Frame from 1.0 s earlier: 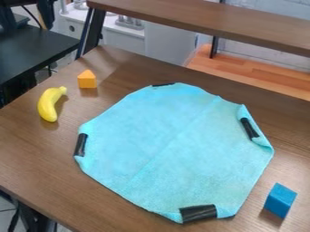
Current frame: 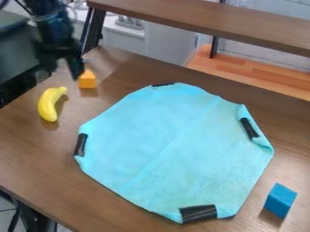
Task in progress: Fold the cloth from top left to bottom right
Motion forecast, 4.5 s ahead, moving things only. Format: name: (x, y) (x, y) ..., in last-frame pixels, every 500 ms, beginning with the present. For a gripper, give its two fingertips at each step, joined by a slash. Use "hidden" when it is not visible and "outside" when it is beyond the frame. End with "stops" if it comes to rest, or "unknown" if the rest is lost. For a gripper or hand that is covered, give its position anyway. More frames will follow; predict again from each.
turquoise cloth with taped corners: (174, 151) (174, 151) (174, 151) (174, 151) (174, 151) (174, 152) (176, 158) (179, 168) (187, 186) (190, 188)
blue cube: (280, 201) (280, 201) (280, 201) (280, 201) (280, 201) (280, 201) (280, 201) (281, 201) (283, 204) (288, 208)
black robot gripper: (49, 73)/(77, 79) (94, 65)/(109, 75) (133, 70)/(139, 82) (146, 78)/(152, 90) (157, 84)/(164, 96) (163, 92)/(167, 97) (170, 116)/(174, 118) (187, 161)/(193, 156) (203, 222)/(213, 205) (207, 215)/(217, 201)

